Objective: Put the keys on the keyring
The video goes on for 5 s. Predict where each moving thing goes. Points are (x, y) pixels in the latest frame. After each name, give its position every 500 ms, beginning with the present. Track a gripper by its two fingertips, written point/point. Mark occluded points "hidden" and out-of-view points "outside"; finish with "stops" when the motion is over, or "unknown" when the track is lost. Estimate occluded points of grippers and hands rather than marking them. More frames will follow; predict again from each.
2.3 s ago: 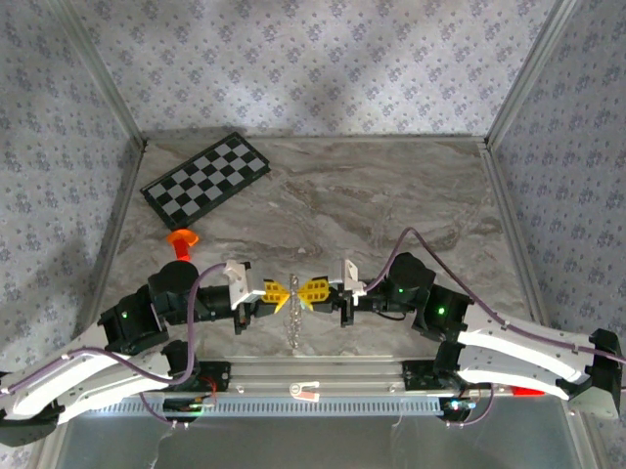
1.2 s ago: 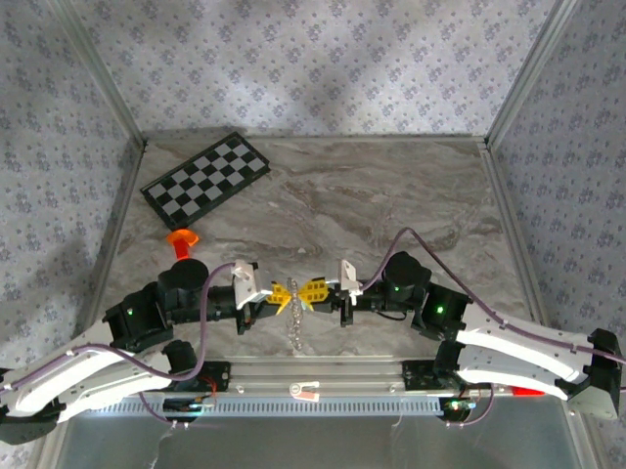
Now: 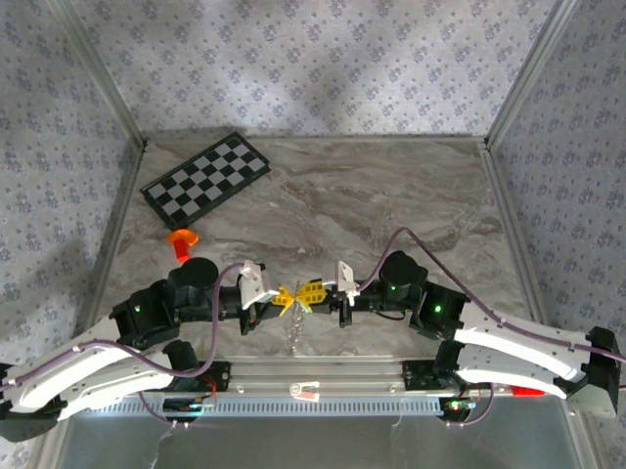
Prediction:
robot's right gripper: (298, 298)/(298, 297) (298, 299)/(298, 298) (299, 302)/(299, 302) (300, 303)/(300, 302) (302, 303)/(302, 303) (303, 303)/(303, 303) (305, 308)/(305, 302) (311, 308)/(311, 299) (311, 304)/(313, 289) (303, 300)/(304, 287) (300, 299)/(301, 289)

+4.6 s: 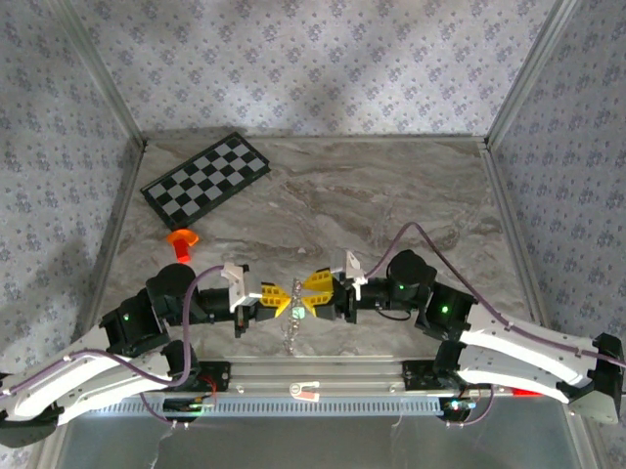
large metal keyring with small rings: (294, 317) (295, 316) (296, 316) (298, 314) (295, 313) (298, 312) (309, 312) (311, 313) (310, 313) stops
key with green tag: (298, 311) (299, 310) (301, 311) (304, 312) (302, 310) (305, 308) (312, 307) (314, 309) (312, 309) hidden hidden
robot's left gripper: (290, 298)/(290, 298) (292, 297)/(292, 297) (294, 297)/(294, 297) (294, 297)/(294, 297) (294, 296)/(294, 296) (294, 294)/(294, 294) (283, 287)/(286, 298) (292, 288)/(296, 303) (303, 288)/(305, 300) (304, 296)/(304, 296) (300, 293)/(300, 293)
robot's right gripper: (302, 300)/(303, 287) (300, 300)/(301, 289) (300, 300)/(300, 290) (300, 303)/(301, 291) (300, 300)/(301, 294) (301, 297)/(301, 296) (313, 298)/(313, 297) (312, 299)/(312, 298) (311, 302)/(311, 301) (311, 299)/(311, 299) (310, 303)/(310, 291)

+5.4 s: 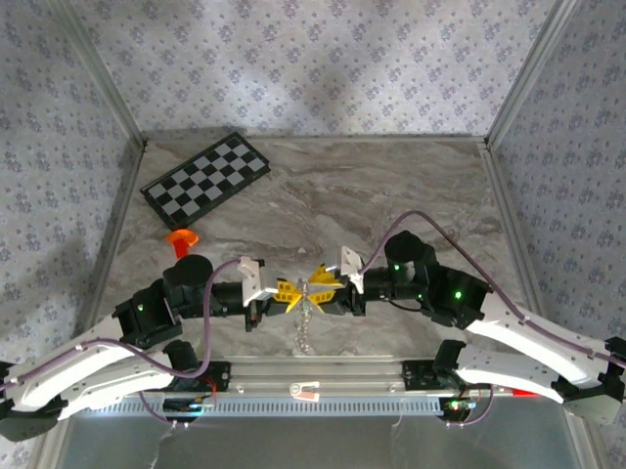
large metal keyring with small rings: (304, 315) (307, 311) (306, 305) (305, 306) (309, 308) stops
robot's left gripper: (299, 294)/(300, 294) (303, 291)/(303, 291) (302, 288)/(302, 288) (302, 288)/(302, 288) (298, 286)/(300, 293) (293, 287)/(296, 300) (304, 285)/(306, 299) (308, 284)/(310, 298) (308, 288)/(310, 298) (309, 294)/(309, 294) (310, 296)/(310, 296)
robot's right gripper: (309, 297)/(310, 282) (307, 295)/(307, 283) (308, 295)/(308, 287) (308, 292)/(308, 290) (312, 295)/(312, 294) (317, 296)/(317, 296) (317, 303)/(317, 303) (316, 301)/(316, 300) (315, 297)/(315, 297) stops

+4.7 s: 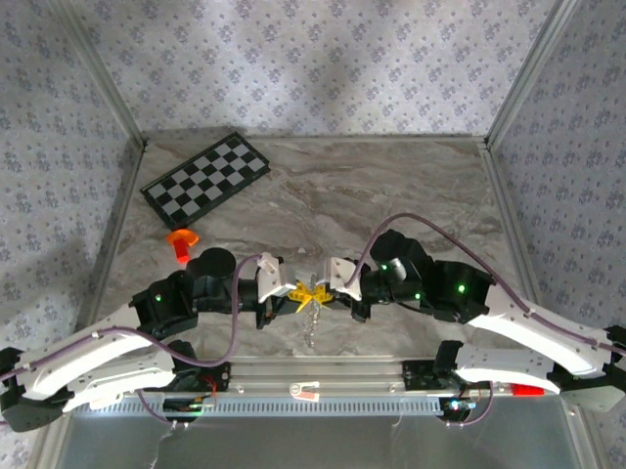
robot's left gripper: (310, 294)/(310, 294) (309, 294)/(309, 294) (307, 294)/(307, 294) (308, 293)/(308, 293) (308, 294)/(308, 294) (307, 295)/(307, 295) (304, 296)/(304, 296) (304, 297)/(304, 297) (304, 297)/(304, 297) (302, 292)/(303, 298) (294, 284)/(297, 296)

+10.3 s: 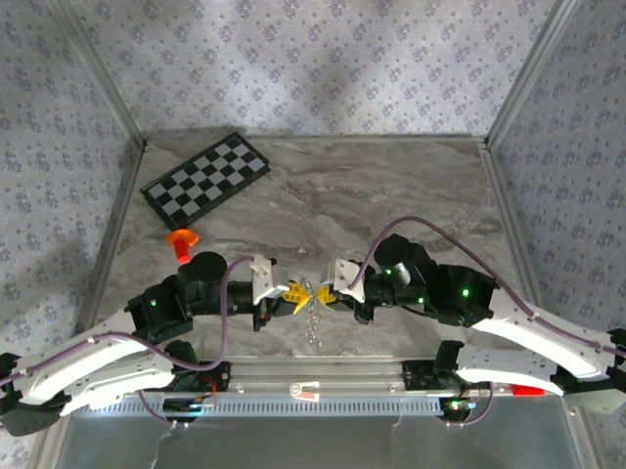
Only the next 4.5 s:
robot's right gripper: (319, 297)/(319, 296) (319, 298)/(319, 297) (322, 299)/(322, 298) (324, 309)/(327, 286) (313, 310)/(315, 290) (311, 304)/(311, 295) (312, 300)/(312, 299) (320, 295)/(320, 295) (323, 302)/(323, 302) (324, 302)/(324, 301)

